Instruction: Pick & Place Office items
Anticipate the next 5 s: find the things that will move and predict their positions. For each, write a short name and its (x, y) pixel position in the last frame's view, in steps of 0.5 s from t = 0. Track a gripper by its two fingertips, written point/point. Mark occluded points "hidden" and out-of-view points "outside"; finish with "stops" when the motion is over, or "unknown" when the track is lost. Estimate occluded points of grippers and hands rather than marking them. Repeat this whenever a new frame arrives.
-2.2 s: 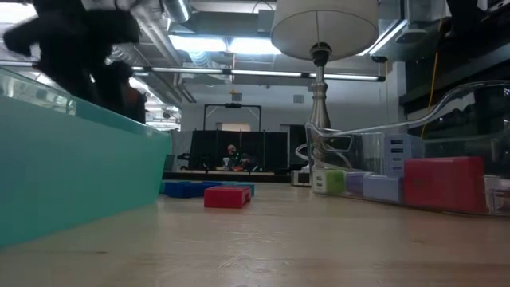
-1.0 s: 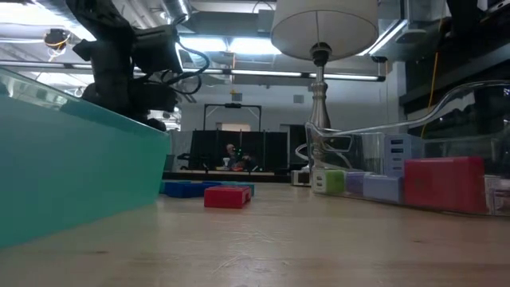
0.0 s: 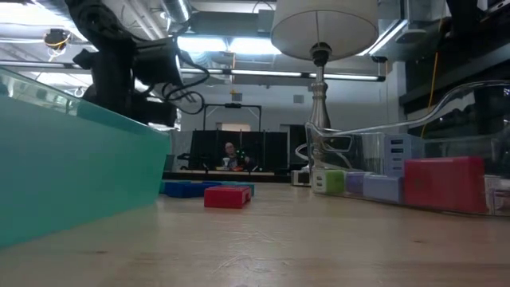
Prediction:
teal block: (156, 188) (156, 188) (156, 188) (156, 188) (156, 188) (156, 188) (156, 188) (156, 188) (160, 188) (179, 125) (171, 8)
robot's left gripper: (140, 189)/(126, 193) (146, 185)/(144, 184) (130, 49)/(120, 26) (10, 103)/outside (20, 131)/outside (149, 74)/(140, 41) (175, 132)/(173, 122) (162, 177)/(148, 178) (163, 191)/(146, 192) (188, 164)/(188, 155) outside

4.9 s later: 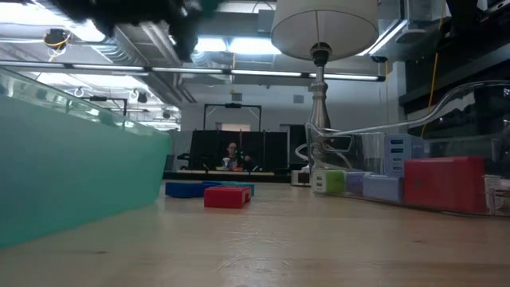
teal block: (206, 3) (33, 27) hidden hidden hidden hidden hidden hidden hidden hidden hidden
robot's left gripper: (221, 9)/outside (38, 44)/(13, 10) (5, 145)/outside (28, 164)/outside (133, 64)/(130, 22) (89, 130)/(108, 118) (76, 178)/(94, 172) (67, 195)/(82, 197) (78, 190)/(86, 190) (197, 49)/(200, 30) outside

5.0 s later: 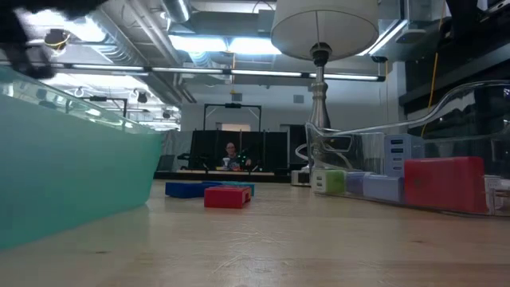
translucent teal plastic bin: (66, 158) (68, 138) (69, 118) (71, 118) (76, 155) stops
robot's left gripper: outside outside (35, 178)/(18, 156) (37, 177)/(24, 158) (130, 59)/(127, 14) (199, 113)/(209, 99) (212, 149)/(229, 141) (196, 175)/(212, 171) (194, 176)/(210, 173) (189, 189)/(206, 190) (179, 206)/(191, 209)

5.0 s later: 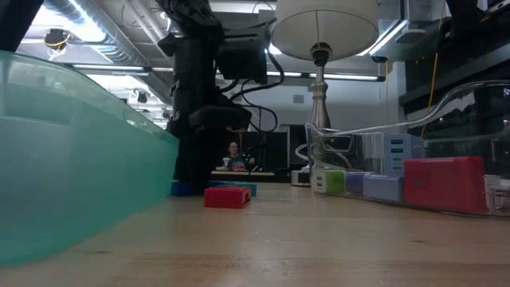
blue block: (196, 189) (226, 129) (221, 16) hidden hidden hidden hidden hidden hidden hidden hidden
teal block: (235, 190) (263, 188) (273, 187) stops
robot's left gripper: (179, 206)/(191, 209) (247, 139)/(255, 128) (222, 4)/outside outside outside (24, 222)/outside (52, 204)/(9, 234) (84, 148)/(64, 131) (218, 91)/(241, 65) (235, 136)/(226, 136) (251, 157)/(231, 162)

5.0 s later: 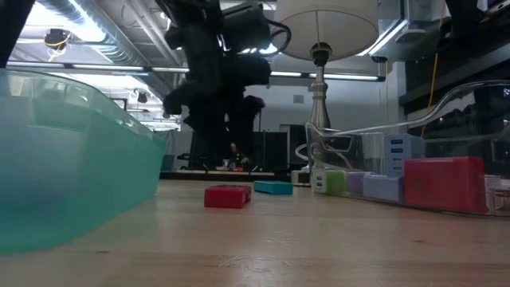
translucent teal plastic bin: (68, 159) (68, 159) (68, 159) (68, 159) (68, 159) (68, 159) (68, 159) (68, 159) (68, 159) (91, 144) (100, 131)
teal block: (273, 187) (273, 187) (269, 187) (265, 187) (264, 184) (300, 83) hidden hidden hidden hidden hidden
robot's left gripper: (251, 157)/(231, 160) (256, 165)/(231, 172) (295, 163)/(278, 169) (281, 193)/(261, 198) (276, 196)/(273, 194) (316, 94)/(321, 82) outside outside outside outside outside

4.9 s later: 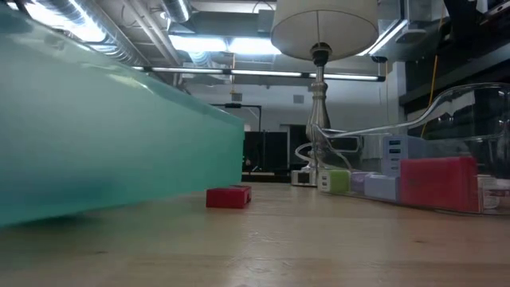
translucent teal plastic bin: (100, 131) (100, 131) (100, 102) (80, 97) (86, 110) (86, 138) (80, 162) stops
robot's left gripper: outside outside outside outside outside outside outside (12, 116)/(49, 100) (208, 21)/outside (261, 66)/(296, 46) (239, 133)/(292, 130)

